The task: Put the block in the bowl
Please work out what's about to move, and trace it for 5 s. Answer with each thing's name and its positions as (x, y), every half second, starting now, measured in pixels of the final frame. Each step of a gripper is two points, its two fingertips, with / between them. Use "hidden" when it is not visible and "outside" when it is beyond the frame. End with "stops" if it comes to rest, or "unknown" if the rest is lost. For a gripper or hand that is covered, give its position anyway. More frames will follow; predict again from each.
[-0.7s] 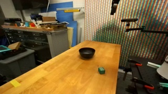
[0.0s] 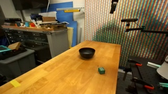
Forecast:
green block: (102, 70) (102, 70) (102, 70) (102, 70) (102, 70) (102, 70) (102, 70) (101, 71) (100, 72) (99, 73) (102, 66)
gripper: (111, 13)/(113, 11) (113, 19)/(109, 18) (117, 28)/(108, 30) (115, 40)/(104, 41) (110, 50)/(99, 51) (110, 59)/(99, 60) (110, 66)/(100, 68) (110, 70)/(100, 71) (105, 70)/(96, 71) (100, 73)/(96, 74) (103, 69)/(99, 70)

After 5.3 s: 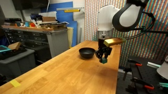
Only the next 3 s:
green block: (104, 61) (103, 48) (99, 44) (93, 45) (90, 48) (88, 51) (86, 53)
gripper: (105, 61)/(101, 62) (104, 47)/(100, 48) (100, 43)/(97, 44) (94, 45)/(91, 46) (90, 49)/(88, 50) (88, 52)/(86, 53) (88, 47)/(82, 49)

